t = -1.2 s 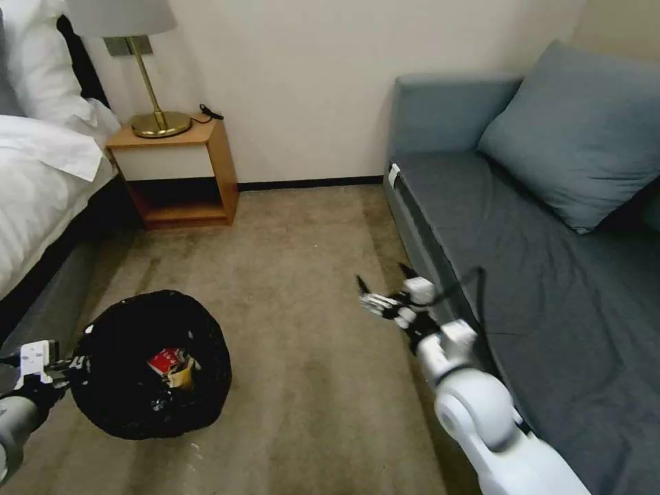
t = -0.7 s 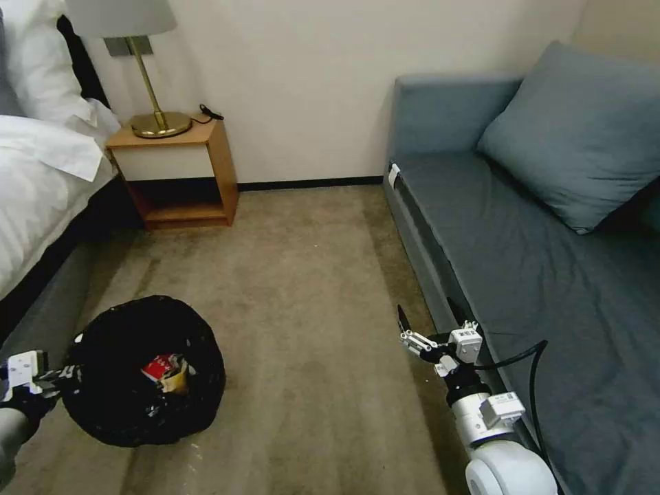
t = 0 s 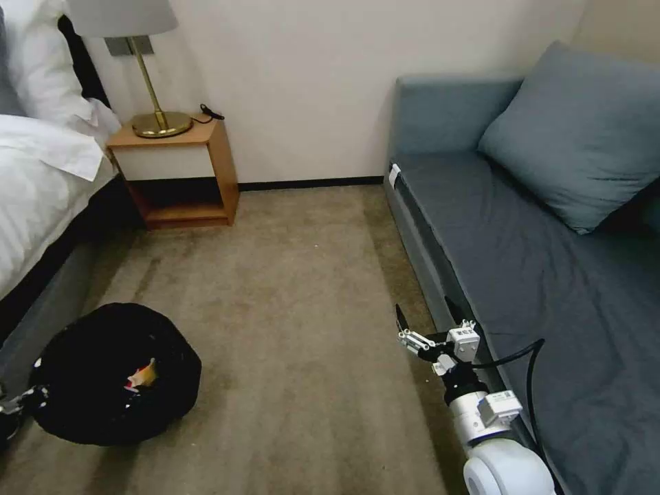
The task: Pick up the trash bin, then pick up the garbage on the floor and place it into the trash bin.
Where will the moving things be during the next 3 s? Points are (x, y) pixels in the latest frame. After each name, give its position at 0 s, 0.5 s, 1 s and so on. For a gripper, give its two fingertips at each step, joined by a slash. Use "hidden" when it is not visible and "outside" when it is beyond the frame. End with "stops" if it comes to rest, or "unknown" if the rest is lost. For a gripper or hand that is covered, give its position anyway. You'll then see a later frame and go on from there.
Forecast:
trash bin with black liner: (115, 374) (132, 385) stops
robot's left gripper: (54, 379)/(56, 378) (71, 396)/(77, 391) (30, 397)/(65, 374) (43, 326)/(104, 311) (102, 343)/(167, 342) (114, 347)/(178, 345) (112, 347)/(176, 345)

